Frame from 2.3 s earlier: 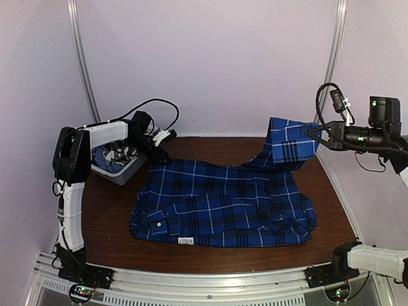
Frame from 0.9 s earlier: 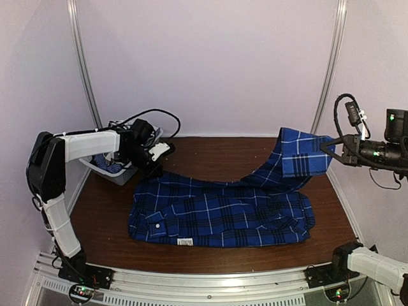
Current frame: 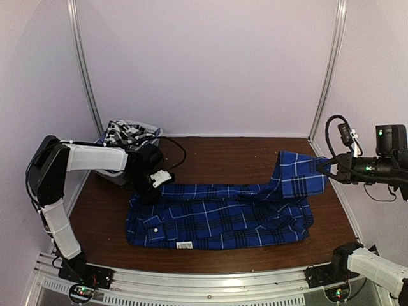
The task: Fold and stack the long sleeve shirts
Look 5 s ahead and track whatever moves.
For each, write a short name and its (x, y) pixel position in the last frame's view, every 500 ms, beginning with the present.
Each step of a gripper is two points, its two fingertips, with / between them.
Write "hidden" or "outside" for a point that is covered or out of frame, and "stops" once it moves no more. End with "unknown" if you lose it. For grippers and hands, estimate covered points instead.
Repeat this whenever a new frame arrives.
blue plaid long sleeve shirt: (227, 210) (223, 213) (222, 213) stops
left gripper: (158, 199)/(155, 201) (165, 183)/(157, 191) (212, 183)/(203, 194) (254, 190)/(248, 202) (273, 186)/(268, 198) (275, 190)/(270, 200) (276, 194)/(271, 201) (275, 193)/(272, 197) (273, 191)/(270, 194) (270, 186)/(268, 189) (265, 188)/(264, 191)
right gripper: (316, 166)/(316, 169) (298, 171)/(298, 173) (278, 164)/(278, 166) (270, 159)/(270, 161) (267, 159)/(267, 161) (267, 159)/(267, 162) (267, 160)/(267, 162) (267, 161)/(267, 163) (268, 162)/(268, 165) (272, 159)/(273, 163) (283, 150)/(284, 154)

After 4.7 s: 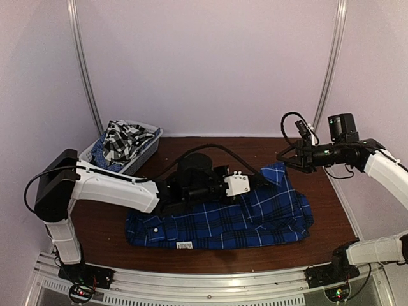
left gripper: (268, 183)/(266, 186) (266, 190)/(264, 193) (271, 190)/(270, 193) (271, 193)/(269, 195) (266, 202)/(265, 204) (267, 180)/(265, 183) (267, 160)/(266, 162) (265, 184)/(264, 186) (260, 197)/(259, 200) (233, 162)/(232, 164) (196, 166)/(195, 168)
right gripper: (276, 156)/(278, 161) (285, 149)/(286, 153) (283, 151)/(284, 155) (281, 152)/(282, 156) (280, 161)/(281, 165) (285, 172)/(287, 177) (289, 183)/(292, 188) (283, 185)/(286, 190) (277, 187)/(280, 192) (276, 183)/(279, 188) (275, 181)/(278, 185)

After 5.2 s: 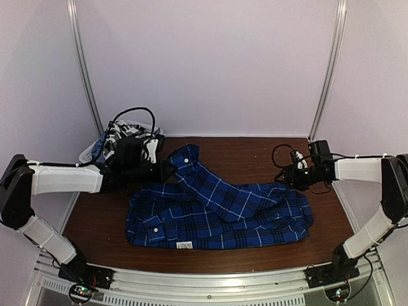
left gripper: (178, 168)/(177, 170) (172, 181)/(170, 184) (165, 195)/(163, 197) (156, 194)/(154, 197) (175, 191)/(171, 198) (177, 199)/(175, 204) (179, 209)/(177, 214) (193, 220)/(190, 226) (198, 217)/(194, 228) (194, 207)/(189, 222) (190, 204)/(186, 217)
right gripper: (274, 179)/(277, 183) (273, 182)/(276, 186) (273, 182)/(276, 186) (272, 182)/(276, 186) (268, 197)/(271, 201) (264, 199)/(267, 202) (256, 182)/(258, 185) (246, 167)/(248, 170) (245, 159)/(249, 164) (228, 173)/(232, 178) (227, 174)/(231, 179)

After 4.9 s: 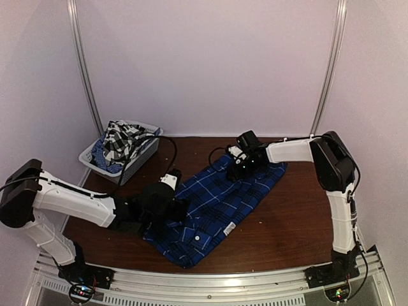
blue plaid long sleeve shirt: (215, 205) (216, 200) (217, 195) (228, 198) (233, 200) (232, 200) (232, 200) (232, 200) (232, 201) (234, 200) (235, 200)
left gripper: (190, 202)/(186, 215) (191, 211)/(187, 221) (192, 220)/(189, 227) (219, 236)/(216, 242) (229, 240)/(217, 250) (214, 227)/(196, 240) (194, 212)/(174, 225) (193, 215)/(173, 228) (192, 225)/(172, 237) (191, 239)/(184, 252) (196, 245)/(192, 256)
right gripper: (226, 176)/(230, 180) (228, 167)/(232, 172) (229, 159)/(235, 164) (245, 165)/(250, 172) (256, 176)/(262, 185) (249, 207)/(258, 218) (233, 250)/(247, 262) (235, 254)/(248, 266) (242, 253)/(250, 262) (249, 246)/(254, 253) (251, 244)/(256, 251)

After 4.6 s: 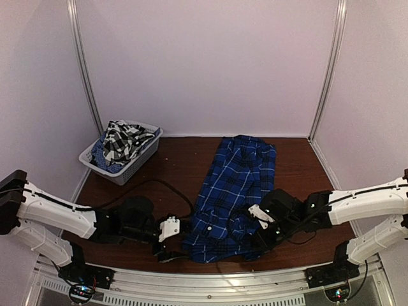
blue plaid long sleeve shirt: (235, 200) (235, 200) (236, 200) (237, 202) (238, 202) (238, 201) (239, 206) (240, 211) (242, 192) (242, 189) (242, 189)
left gripper: (191, 243)/(188, 256) (198, 245)/(194, 256) (204, 247)/(200, 255) (203, 242)/(200, 248) (202, 237)/(199, 241) (201, 236)/(199, 240) (198, 247)/(196, 252) (195, 251)/(193, 256) (214, 182)/(211, 184) (223, 177)/(220, 180) (228, 166)/(221, 172)
right gripper: (251, 244)/(256, 251) (251, 244)/(256, 251) (251, 245)/(256, 251) (248, 247)/(253, 253) (246, 259)/(253, 266) (248, 263)/(255, 271) (247, 269)/(254, 274) (250, 268)/(254, 273) (258, 208)/(261, 212) (268, 196)/(271, 200) (273, 185)/(278, 189)

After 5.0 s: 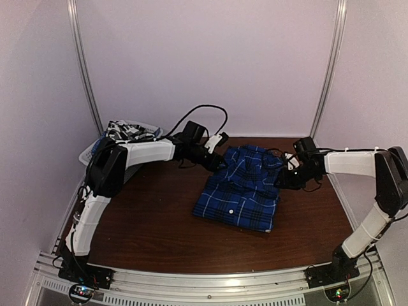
left gripper: (228, 164)/(221, 171) (221, 168)/(214, 175) (234, 182)/(228, 187) (234, 187)/(230, 192) (227, 193)/(221, 198) (220, 199)/(213, 205) (220, 206)/(212, 211) (207, 198)/(198, 206) (195, 186)/(184, 199) (188, 186)/(176, 202) (187, 187)/(172, 203)
right gripper: (273, 184)/(279, 188) (266, 183)/(271, 190) (255, 194)/(260, 201) (256, 196)/(261, 201) (254, 204)/(259, 210) (252, 213)/(259, 219) (254, 220)/(261, 226) (255, 218)/(263, 227) (247, 228)/(256, 237) (244, 232)/(253, 242) (245, 236)/(254, 245)

